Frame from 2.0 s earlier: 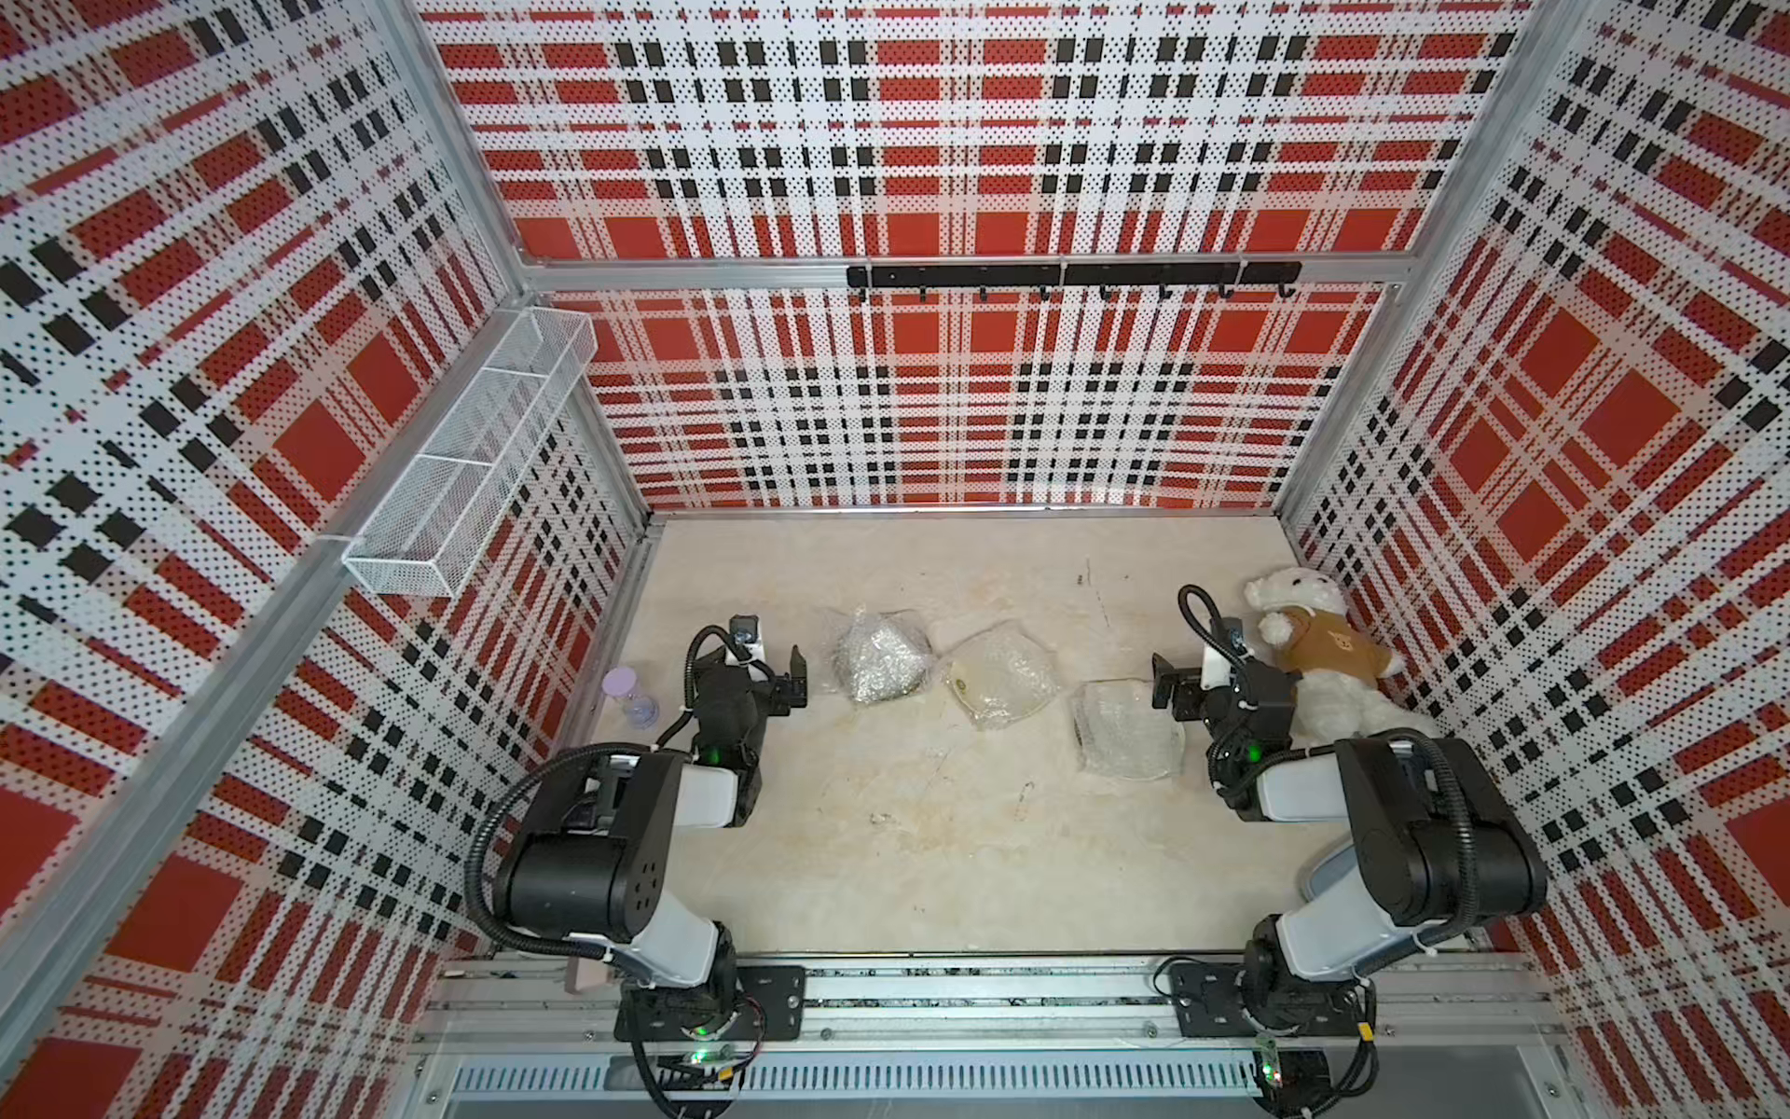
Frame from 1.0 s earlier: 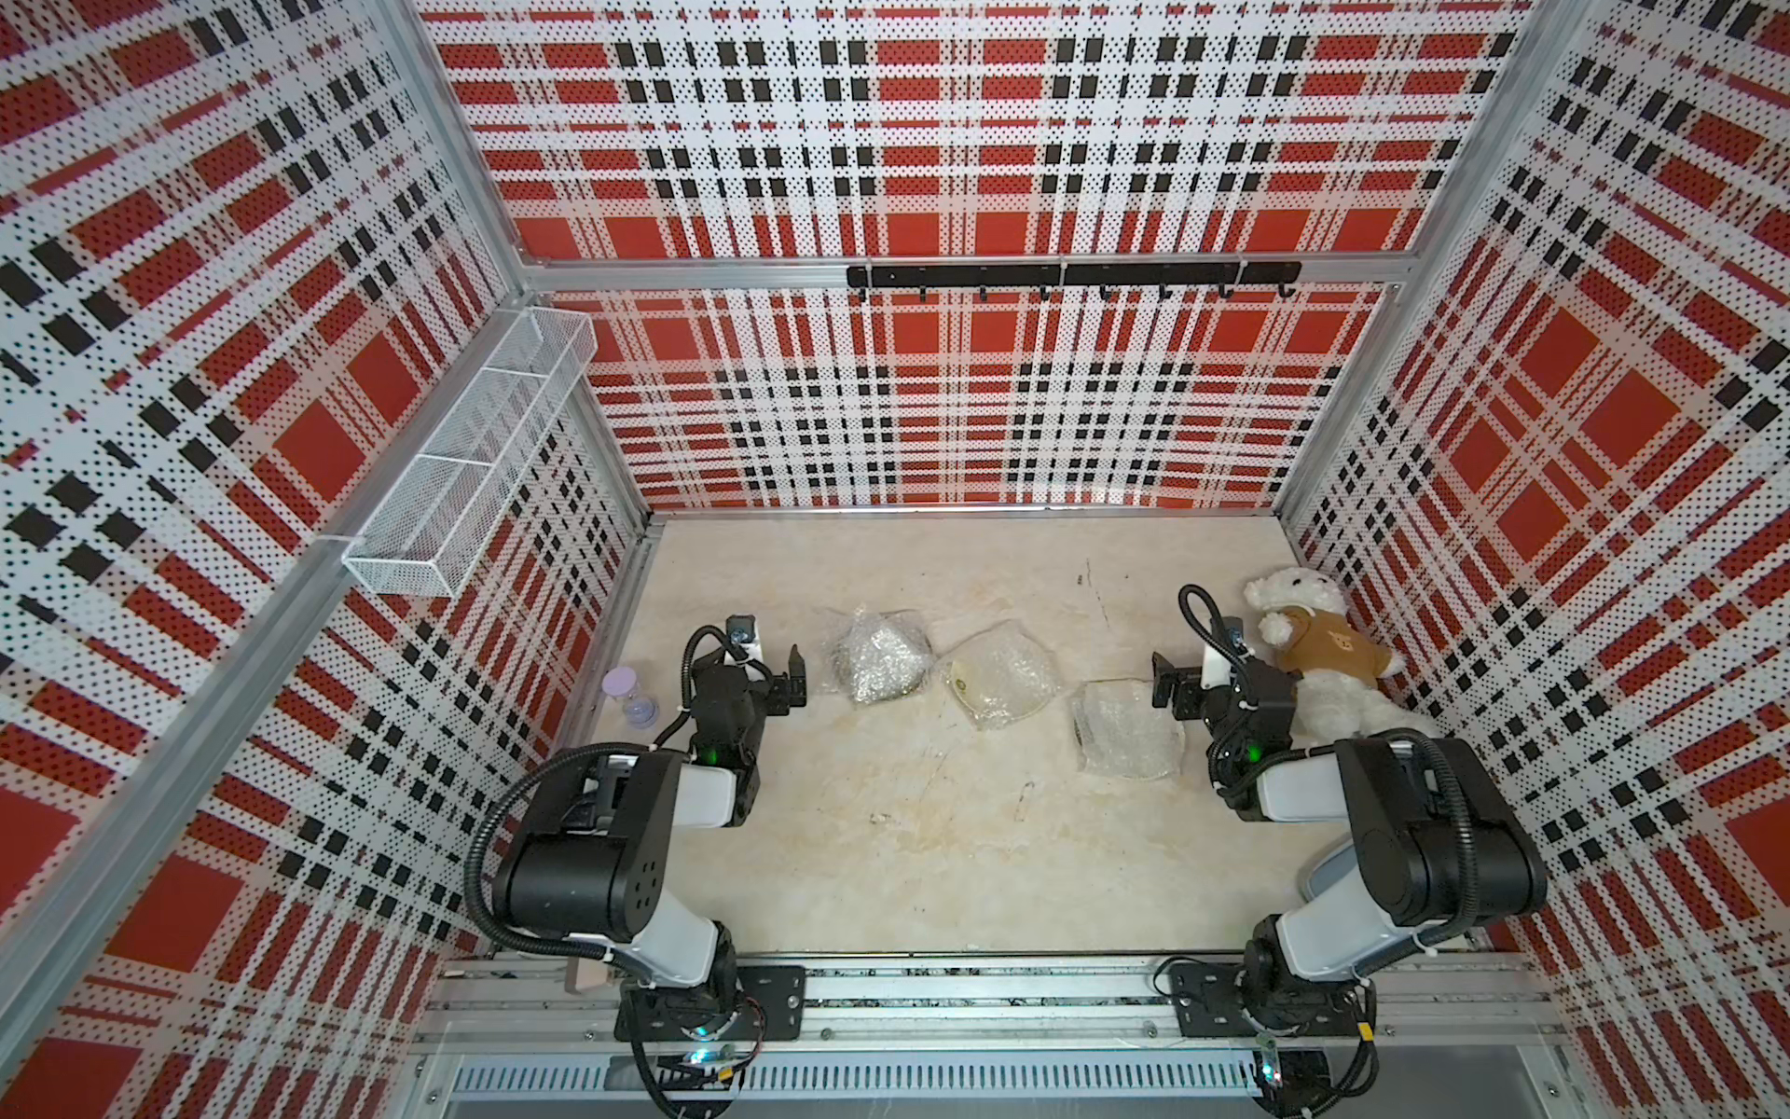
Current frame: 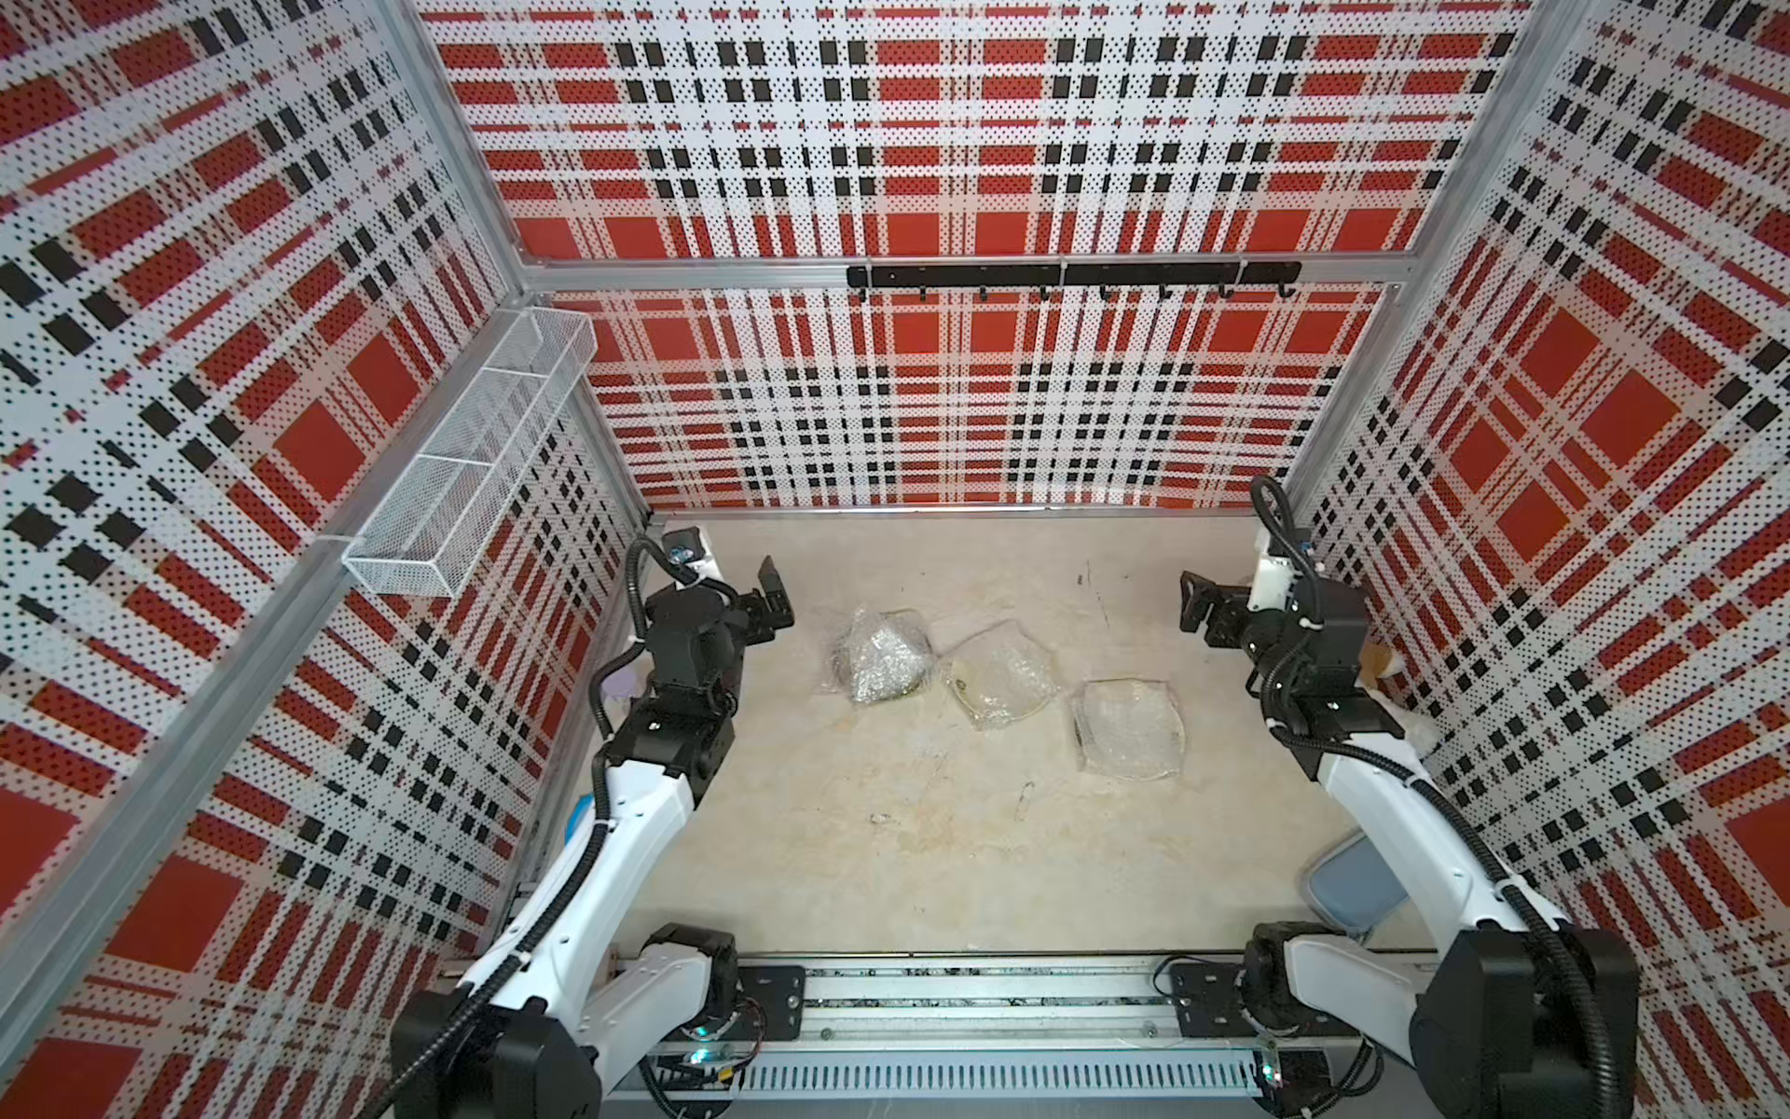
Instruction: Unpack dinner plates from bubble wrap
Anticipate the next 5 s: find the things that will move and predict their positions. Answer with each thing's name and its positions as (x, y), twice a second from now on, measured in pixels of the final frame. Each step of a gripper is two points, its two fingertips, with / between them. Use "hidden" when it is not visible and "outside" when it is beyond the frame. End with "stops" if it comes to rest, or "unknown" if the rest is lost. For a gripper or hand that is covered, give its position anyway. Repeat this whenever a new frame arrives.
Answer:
robot's left gripper: (692, 580)/(771, 563) (732, 625)/(794, 599) (736, 637)/(788, 603) (758, 653)/(806, 618) (776, 644)/(821, 609) (782, 645)/(826, 611) (789, 636)/(832, 604) (804, 636)/(851, 609) (825, 606)/(869, 580) (838, 615)/(873, 584) (834, 618)/(868, 586)
robot's right gripper: (1179, 575)/(1249, 579) (1010, 574)/(1065, 556) (889, 624)/(923, 609) (877, 623)/(910, 610) (876, 636)/(904, 624) (875, 646)/(893, 639) (883, 656)/(889, 654) (884, 666)/(887, 664) (891, 689)/(895, 686) (883, 720)/(889, 711) (892, 745)/(913, 719)

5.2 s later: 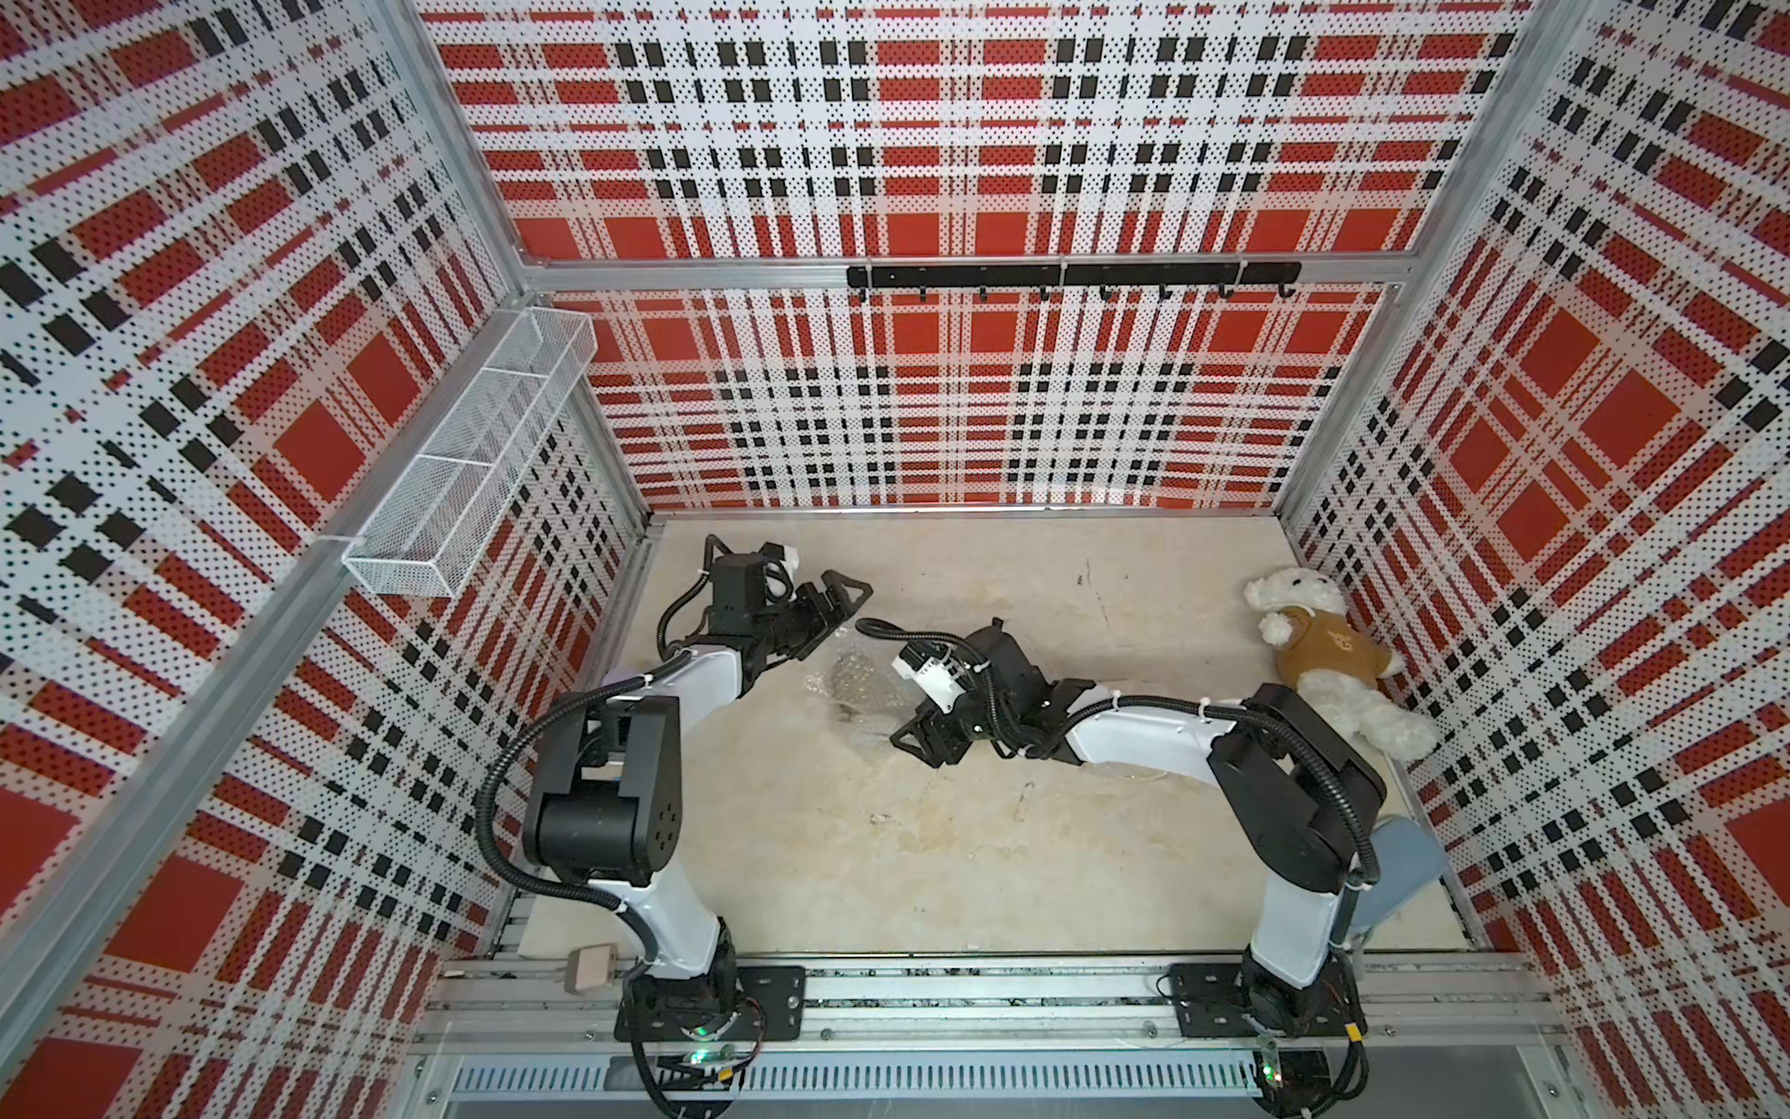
robot's left gripper: (835, 621)/(868, 589) (849, 617)/(882, 587) (878, 637)/(911, 609) (876, 637)/(908, 608) (870, 641)/(901, 611) (805, 623)/(834, 589) (764, 674)/(799, 632) (736, 684)/(768, 637) (731, 682)/(762, 635) (731, 682)/(762, 636) (745, 678)/(778, 633)
robot's right gripper: (892, 742)/(915, 714) (889, 700)/(911, 679) (857, 713)/(871, 700) (873, 780)/(889, 768) (876, 793)/(897, 777) (858, 704)/(890, 682) (832, 724)/(872, 688) (823, 720)/(859, 687) (812, 717)/(847, 685) (827, 702)/(836, 694) (847, 688)/(848, 687)

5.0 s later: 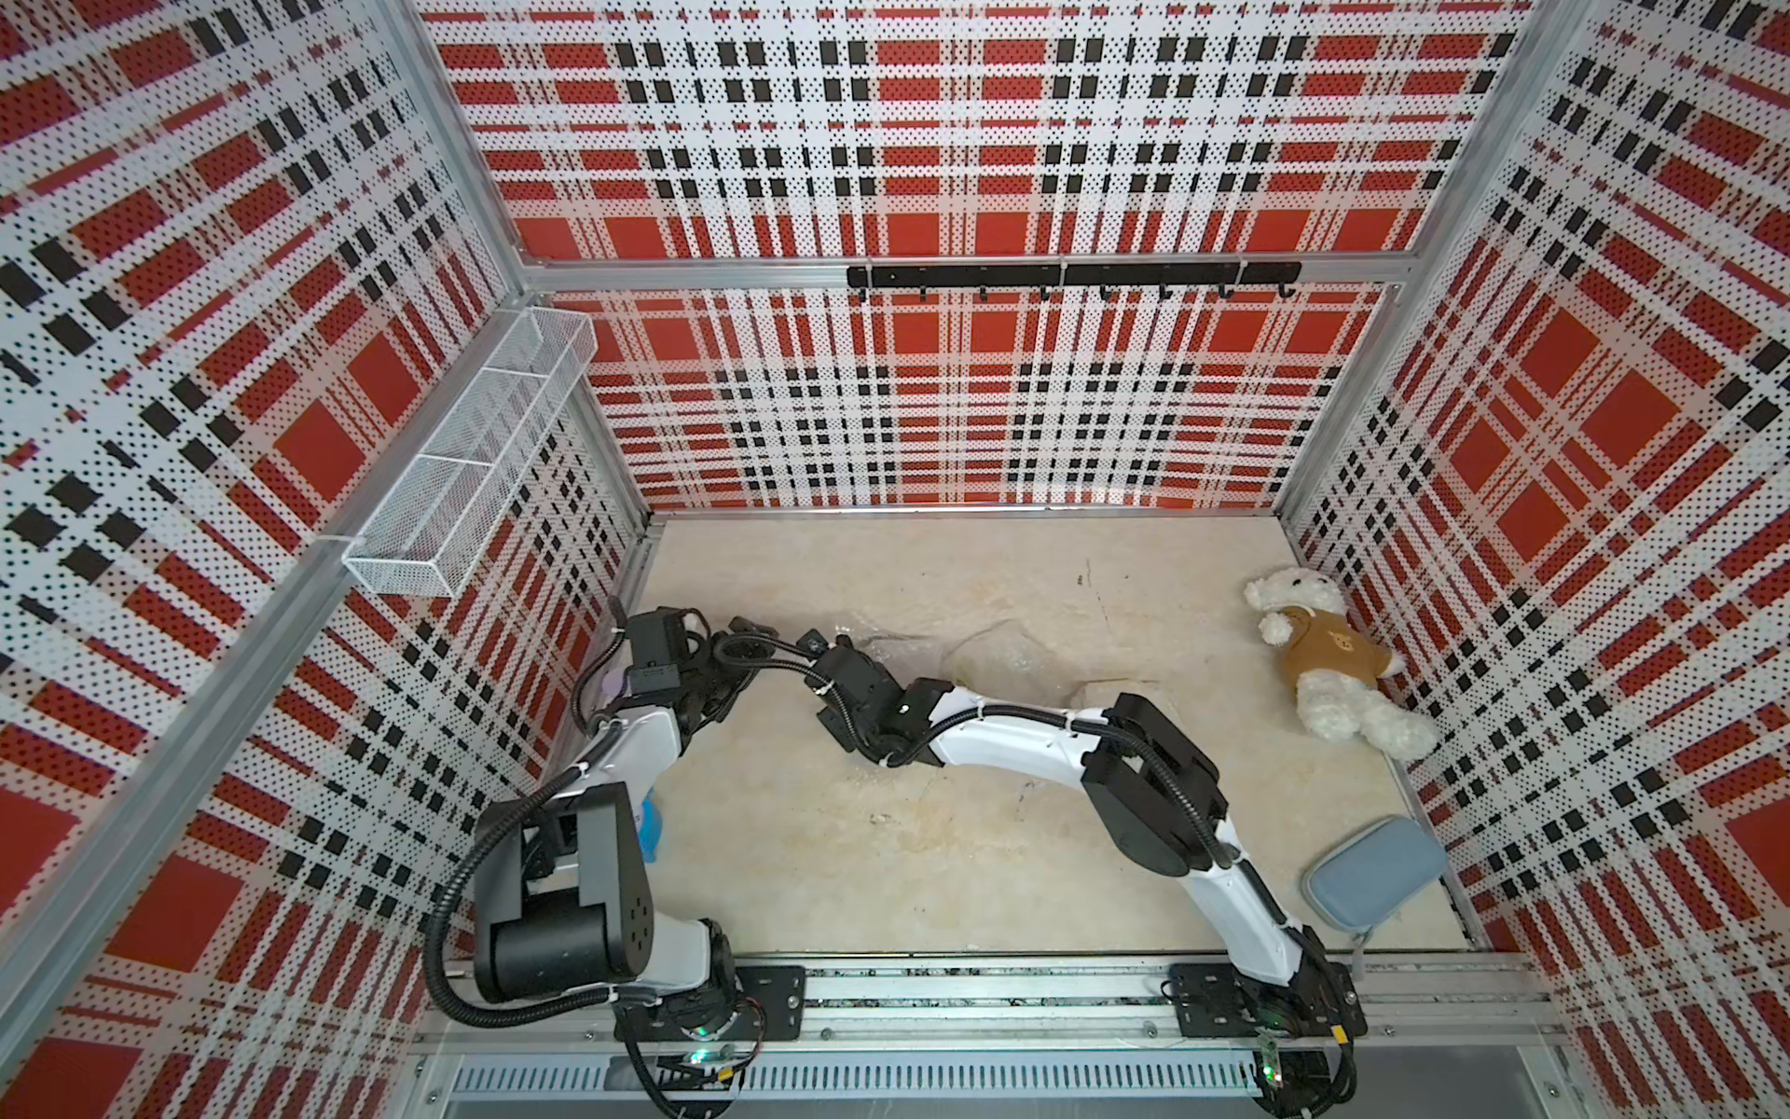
robot's left gripper: (745, 678)/(778, 633) (855, 654)/(898, 626) (872, 672)/(916, 644) (867, 661)/(915, 636) (840, 664)/(896, 648) (859, 697)/(921, 698) (871, 690)/(934, 711) (867, 703)/(910, 721) (867, 705)/(870, 706) (749, 680)/(761, 678) (729, 746)/(758, 734)
robot's right gripper: (847, 688)/(848, 687) (944, 676)/(945, 675) (988, 727)/(999, 725) (1006, 674)/(1038, 671) (916, 633)/(945, 624) (945, 701)/(972, 698) stops

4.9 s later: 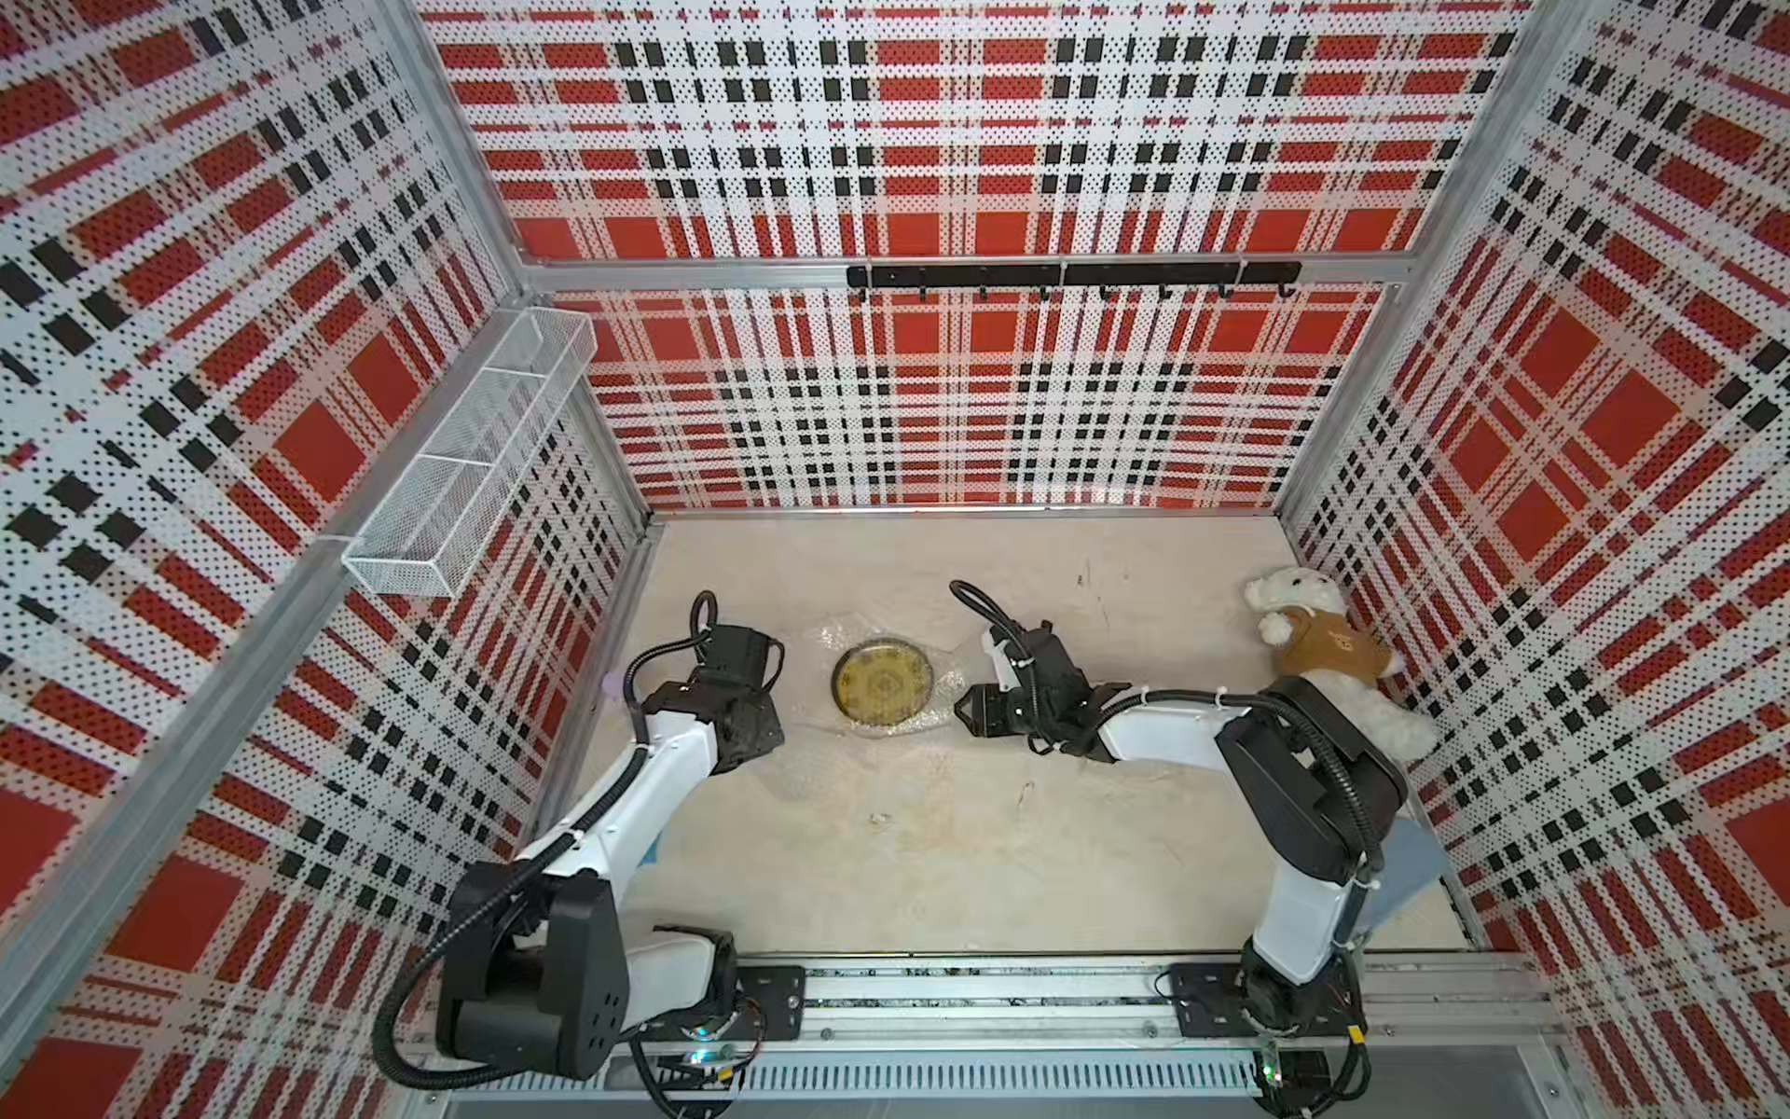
clear bubble wrap sheet: (864, 694) (856, 703) (848, 712) (841, 720) (839, 722) (839, 722) (841, 719) (845, 713) (856, 711) (868, 704) (881, 697)
robot's left gripper: (733, 744)/(753, 736) (705, 713)/(775, 678) (776, 718)/(840, 691) (762, 747)/(820, 712) (765, 752)/(821, 716) (764, 756)/(820, 720) (765, 755)/(820, 719) (761, 752)/(816, 716) (759, 755)/(814, 719) (752, 765)/(810, 729) (750, 745)/(808, 710)
robot's right gripper: (957, 707)/(983, 706) (957, 710)/(985, 706) (910, 709)/(952, 682) (898, 771)/(932, 715) (880, 779)/(902, 726) (886, 758)/(896, 733) (887, 733)/(888, 732) (901, 697)/(902, 696) (942, 653)/(943, 653) (999, 572)/(1002, 570) (1020, 569)/(1056, 557)

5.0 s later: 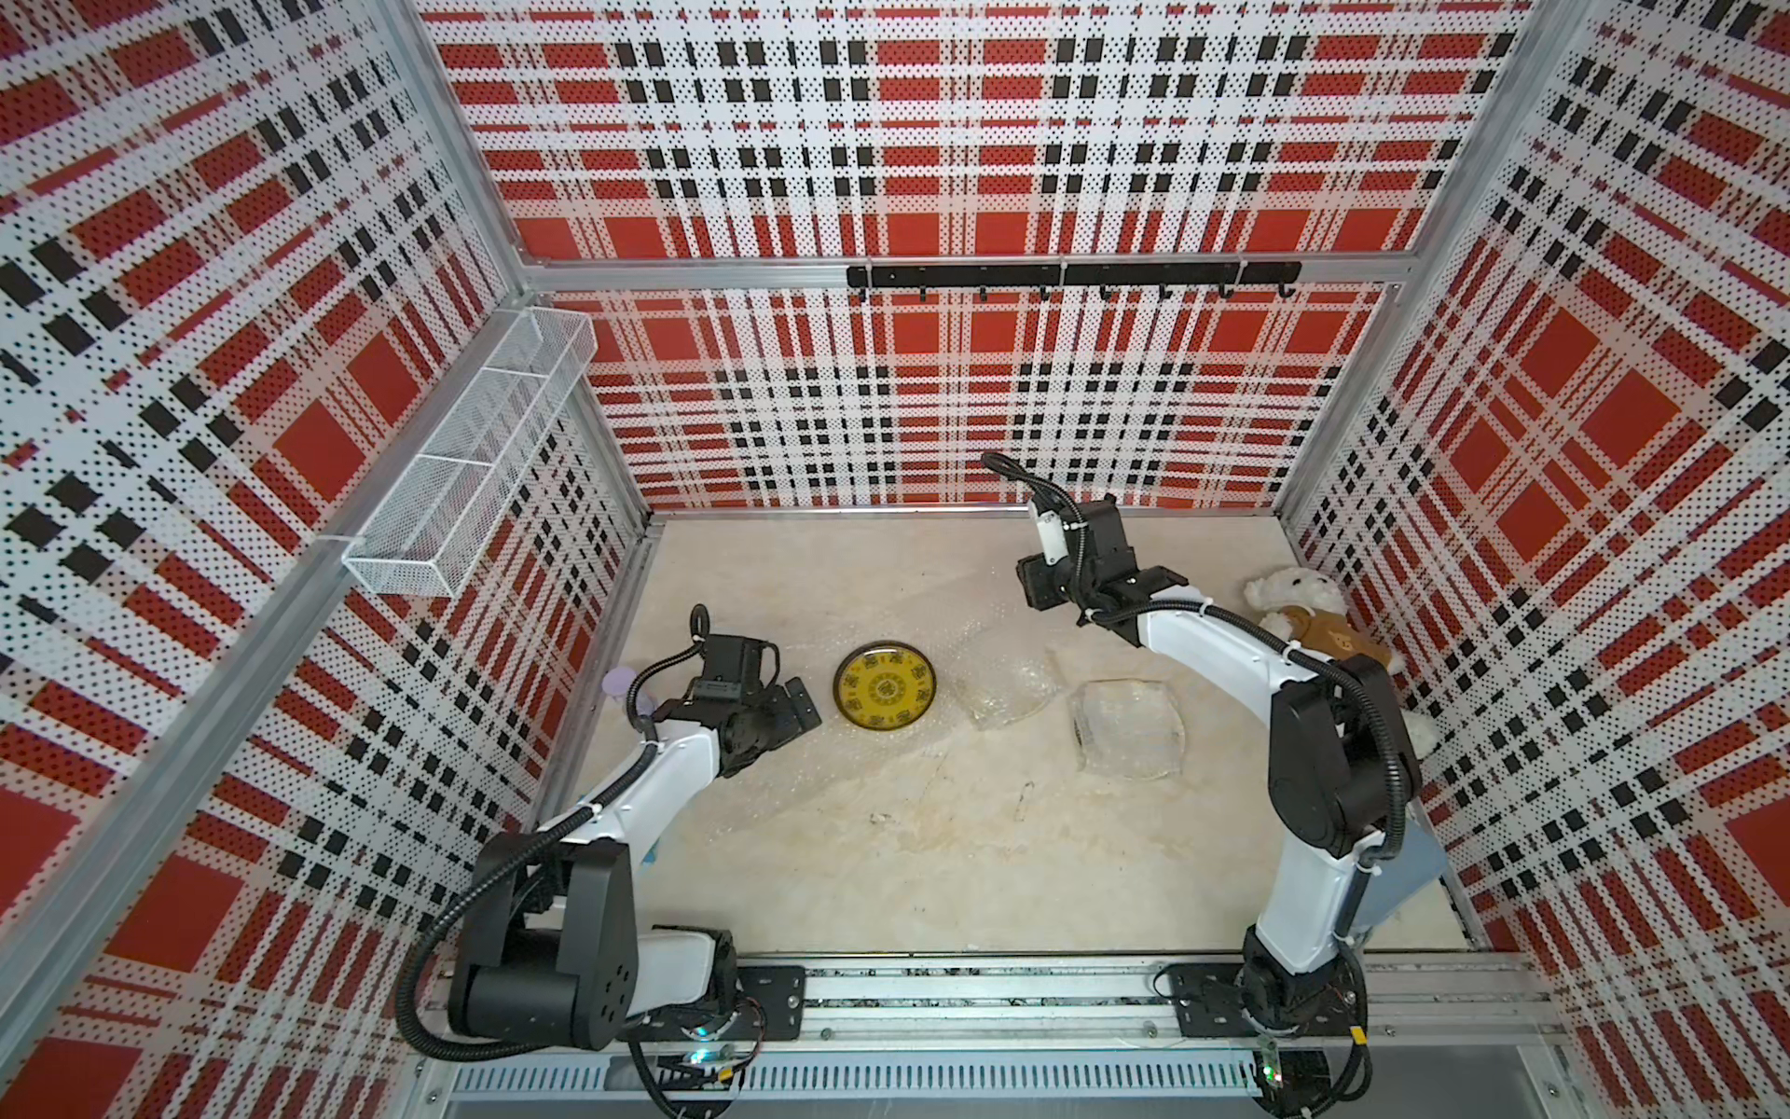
robot's left gripper: (750, 745)/(808, 710) (749, 712)/(806, 675) stops
robot's right gripper: (1020, 569)/(1056, 557) (984, 581)/(1023, 571) (900, 683)/(936, 687) (903, 713)/(932, 727) (901, 701)/(922, 715) (904, 707)/(931, 724) (904, 706)/(928, 721) (905, 709)/(925, 722) (906, 712)/(919, 721) (904, 706)/(913, 713) (907, 704)/(908, 705)

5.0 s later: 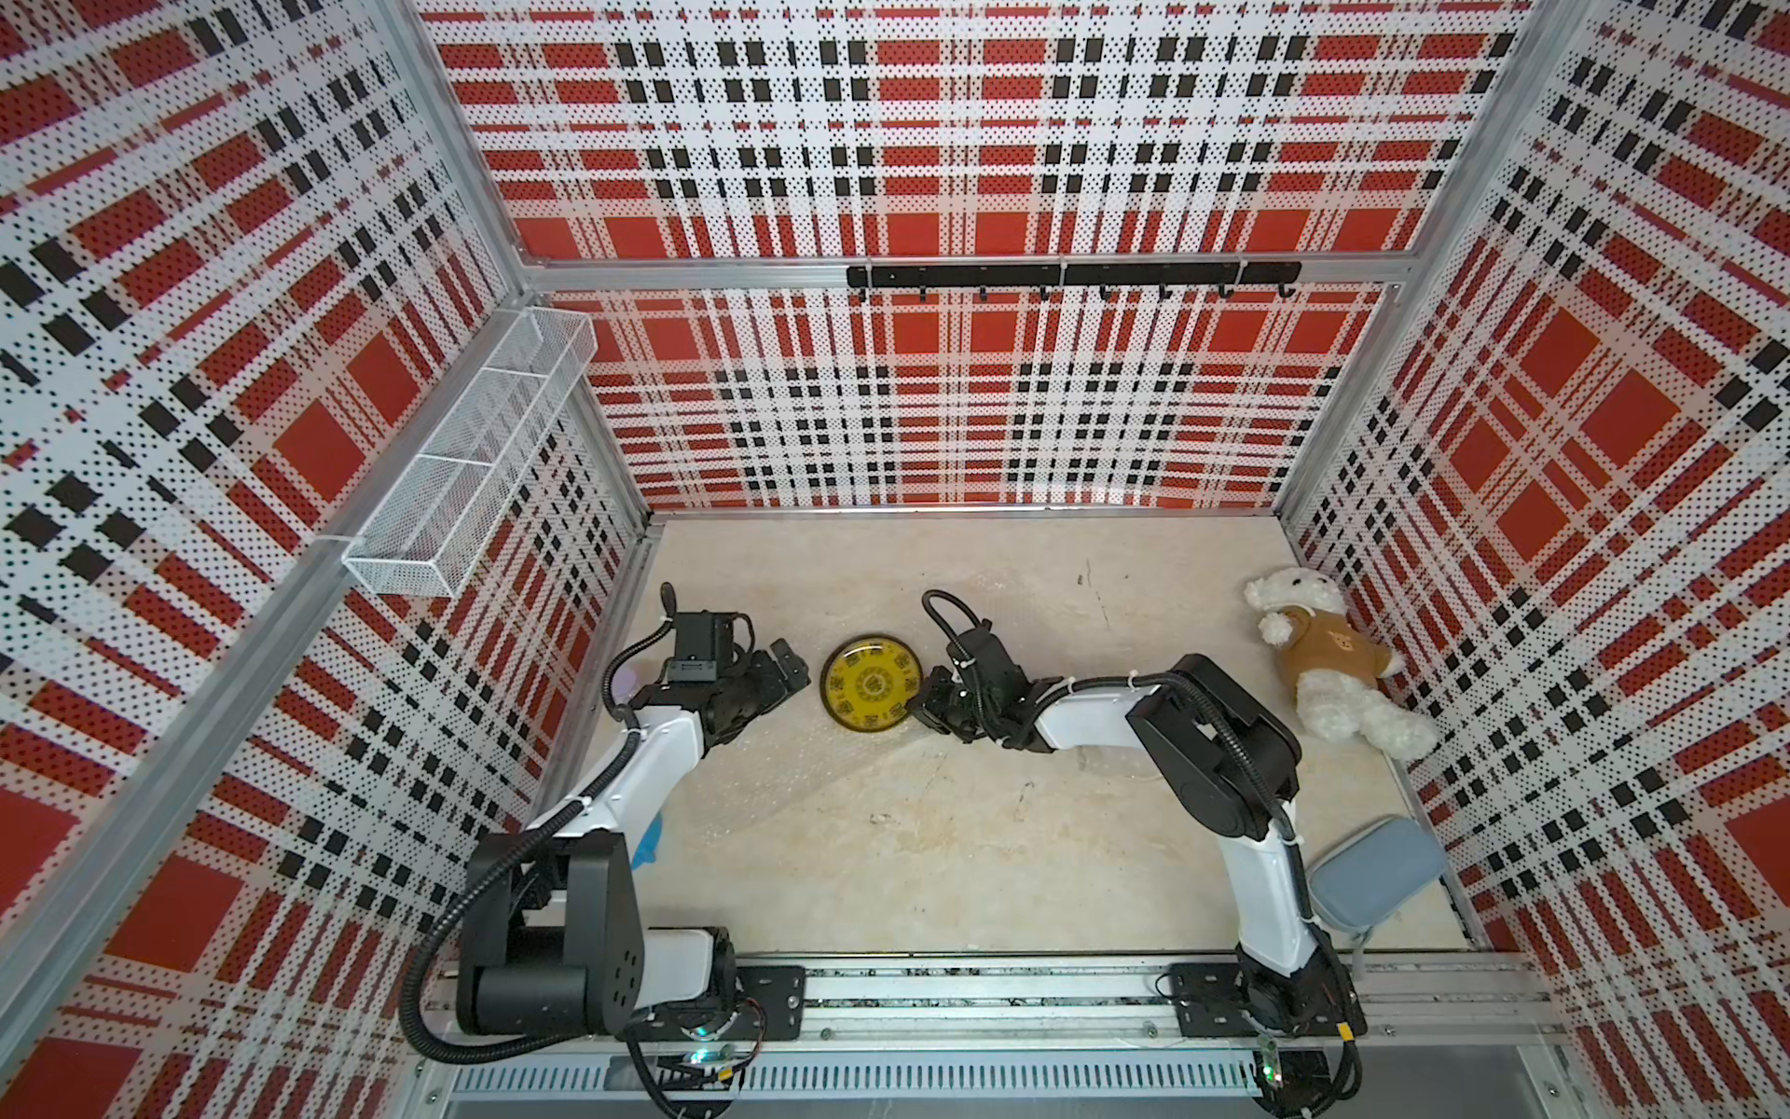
yellow patterned plate: (870, 683) (870, 677) (873, 638) (894, 633) (898, 639) (907, 635) (943, 621) (994, 601) (1046, 582) (1138, 601) (1130, 596)
robot's left gripper: (750, 706)/(803, 666) (750, 706)/(803, 667) (750, 706)/(803, 666) (759, 703)/(813, 665) (795, 715)/(847, 679) (791, 724)/(842, 688) (784, 714)/(833, 676) (780, 713)/(829, 675) (763, 725)/(813, 683) stops
robot's right gripper: (907, 704)/(908, 705) (905, 700)/(906, 701) (914, 661)/(915, 662) (937, 658)/(938, 659) (934, 667)/(935, 668) (942, 668)/(943, 669) (952, 651)/(952, 652) (969, 637)/(970, 638) (1077, 621)/(1078, 622) (1161, 638)/(1161, 639) (1155, 626)/(1155, 628)

